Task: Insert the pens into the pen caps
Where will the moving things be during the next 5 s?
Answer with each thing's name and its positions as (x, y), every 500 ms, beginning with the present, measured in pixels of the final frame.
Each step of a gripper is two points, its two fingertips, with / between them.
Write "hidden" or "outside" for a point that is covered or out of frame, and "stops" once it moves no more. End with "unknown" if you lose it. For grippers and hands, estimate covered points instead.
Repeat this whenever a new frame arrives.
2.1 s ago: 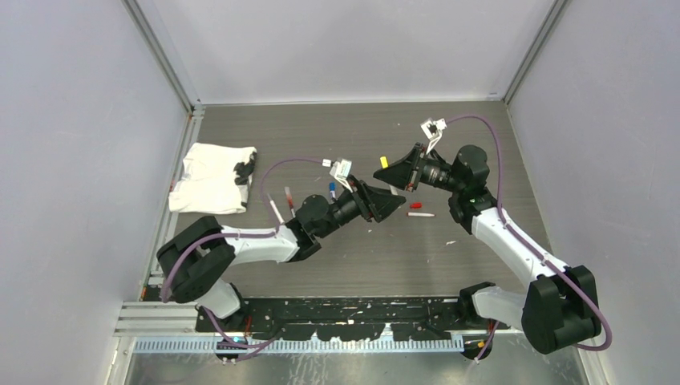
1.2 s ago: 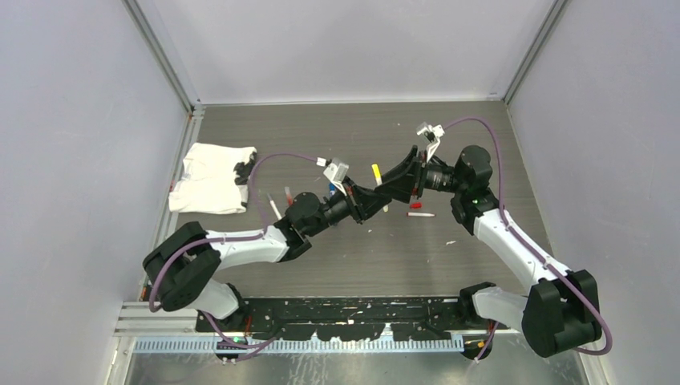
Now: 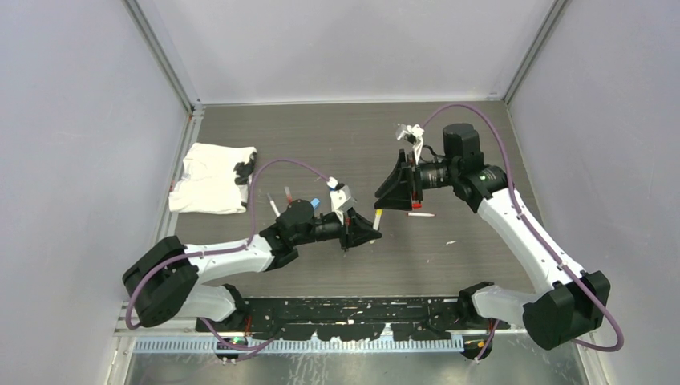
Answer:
white marker pen: (375, 228) (378, 229) (378, 229) (373, 223) (367, 215) (364, 209) (361, 203) (359, 198) (354, 193) (353, 185) (338, 192)
yellow pen cap: (379, 212) (381, 213) (381, 211) (376, 204) (371, 197) (366, 191) (362, 185) (359, 180) (356, 173) (356, 167) (355, 173)
robot's left gripper: (380, 230)/(381, 233) (383, 232)/(384, 234) (385, 233)/(386, 235) (368, 221)/(370, 224) (371, 214)/(373, 215) (365, 213)/(365, 215) (364, 200)/(366, 202) (367, 193)/(369, 194) (354, 187)/(355, 190) (372, 176)/(375, 178) (348, 176)/(350, 178)
robot's right gripper: (375, 204)/(375, 194) (375, 206)/(375, 202) (375, 204)/(375, 202) (367, 198)/(368, 196) (363, 189)/(363, 187) (358, 185)/(358, 183) (353, 180)/(353, 178) (350, 173)/(350, 170) (349, 166)/(350, 163) (348, 170)/(349, 167) (355, 159)/(357, 156)

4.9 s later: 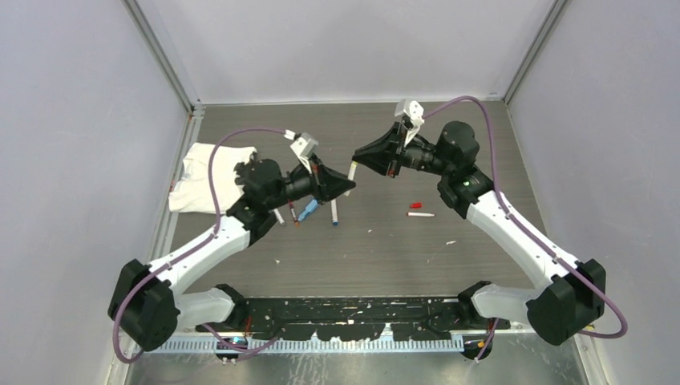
white marker pen: (351, 180) (275, 253) (239, 285) (232, 291) (232, 291) (232, 291) (232, 291) (232, 291) hidden hidden hidden
yellow pen cap: (354, 163) (364, 216) (372, 223) (373, 227) (371, 229) hidden hidden hidden (371, 229) stops
robot's left gripper: (351, 176)/(353, 178) (329, 128)/(329, 129) (321, 168)/(322, 169) (297, 203)/(308, 204) (279, 190)/(295, 193) (246, 209)/(267, 216) (217, 238)/(240, 245) (211, 241)/(235, 248) (208, 243)/(233, 257) (191, 248)/(213, 265) (188, 248)/(210, 263)
robot's right gripper: (352, 161)/(353, 157) (358, 223)/(359, 222) (366, 214)/(368, 213) (369, 219)/(378, 217) (353, 237)/(356, 221) (276, 282)/(275, 260) (260, 290)/(260, 267) (268, 287)/(269, 262) (254, 293)/(253, 266) (240, 293)/(242, 275) (239, 300)/(241, 282)

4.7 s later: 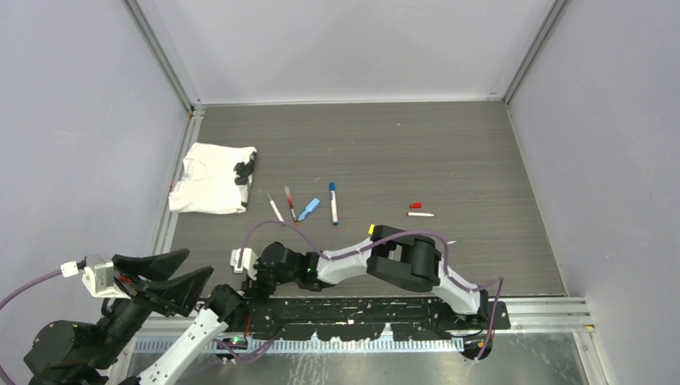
white marker pen: hidden hidden (257, 285) (331, 261) (335, 261) (335, 261) (335, 261) (336, 257) (342, 235) (349, 213) (356, 197)
robot's left gripper: (189, 247)/(211, 263) (186, 249)/(209, 264) (193, 250)/(215, 264) (228, 247)/(248, 258) (281, 245)/(297, 261) (314, 247)/(332, 266) (327, 246)/(337, 264) (333, 260)/(334, 262) (344, 239)/(345, 241) (349, 216)/(350, 216) (358, 197)/(359, 197)
robot's right gripper: (244, 295)/(246, 278) (235, 295)/(236, 289) (266, 285)/(267, 281) (343, 266)/(342, 251) (366, 228)/(361, 204) (385, 220)/(389, 203) (391, 201)/(394, 191) (392, 200)/(394, 191) (396, 205)/(401, 189) (372, 205)/(374, 201) (358, 213)/(358, 209)

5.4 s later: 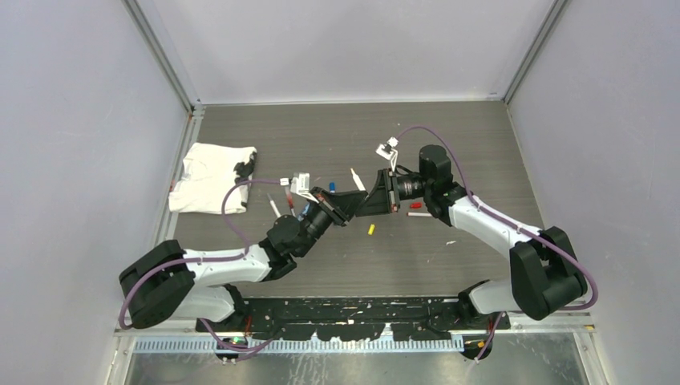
white marker pen: (361, 186) (363, 192) (364, 196) (367, 201) (372, 208) (370, 202) (375, 194) (390, 183) (409, 177) stops
robot's left gripper: (363, 190)/(364, 190) (339, 187)/(350, 191) (355, 186)/(364, 190) (366, 189)/(367, 190) (368, 197)/(369, 198) (361, 191)/(362, 192) (360, 189)/(362, 190) (329, 196)/(344, 204) (351, 222)/(366, 227) (361, 228)/(373, 234) (368, 228)/(374, 231)
robot's right gripper: (355, 213)/(355, 213) (360, 217)/(360, 216) (364, 224)/(363, 223) (365, 225)/(364, 224) (360, 218)/(359, 215) (356, 220)/(354, 216) (355, 221)/(355, 219) (386, 194)/(386, 192) (399, 199)/(400, 197) stops

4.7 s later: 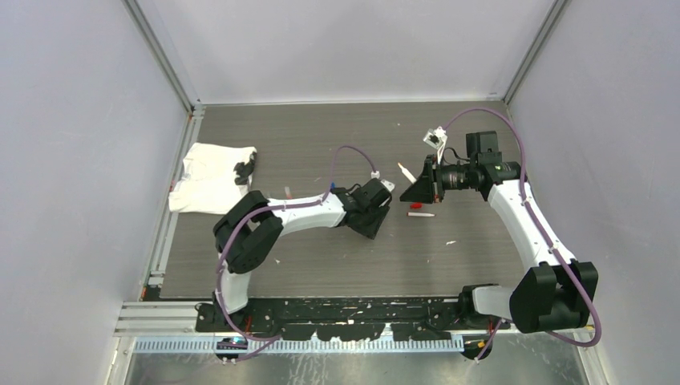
white marker pen: (411, 178) (411, 179) (411, 195) (401, 239) (369, 252) hidden hidden hidden hidden hidden (366, 243)
robot's left gripper: (365, 230)/(374, 234) (370, 228)/(372, 229) (349, 245)/(350, 246) (343, 246)/(344, 248) (347, 254)/(347, 256) (350, 256)/(350, 257) (350, 255)/(351, 256) (352, 254)/(352, 255) (353, 255)/(353, 255) (353, 252)/(354, 253) (357, 231)/(359, 233)
robot's right gripper: (401, 197)/(402, 196) (401, 197)/(402, 195) (407, 212)/(408, 209) (408, 253)/(406, 249) (390, 247)/(388, 243) (383, 238)/(381, 234) (380, 240)/(378, 236) (379, 242)/(378, 238) (377, 247)/(375, 243) (376, 250)/(375, 246) (372, 251)/(371, 246)

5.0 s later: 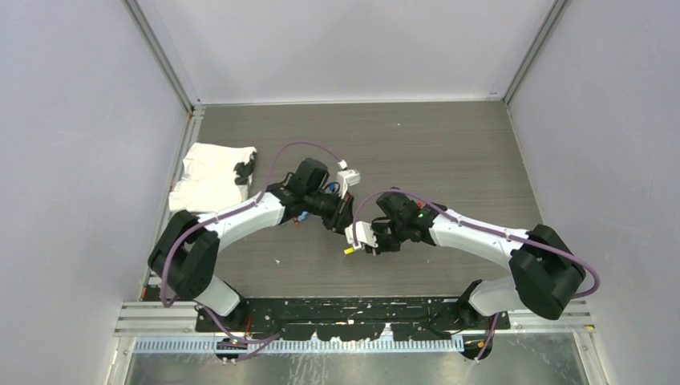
white marker pen: (365, 245) (371, 226) (368, 195) (369, 191) (369, 190) (369, 190) (373, 195) (378, 200) (384, 203) (387, 203) (386, 208)
yellow pen cap: (348, 251) (354, 225) (354, 186) (357, 180) (356, 179) (356, 180) (361, 184) (366, 189) (374, 190) (376, 191) (375, 196)
robot's left gripper: (358, 233)/(359, 234) (322, 189)/(341, 202) (336, 176)/(351, 187) (347, 163)/(359, 170) (352, 160)/(360, 164) (359, 164)/(363, 165) (364, 167)/(365, 167) (366, 177)/(368, 177) (380, 177)/(381, 177) (386, 179)/(387, 179) (378, 186)/(380, 185)
robot's right gripper: (372, 251)/(371, 246) (373, 238)/(372, 234) (363, 216)/(364, 212) (358, 208)/(358, 205) (357, 208)/(357, 206) (357, 208)/(357, 206) (358, 212)/(359, 209) (366, 218)/(367, 215) (371, 219)/(371, 217) (375, 220)/(374, 218) (373, 224)/(374, 222)

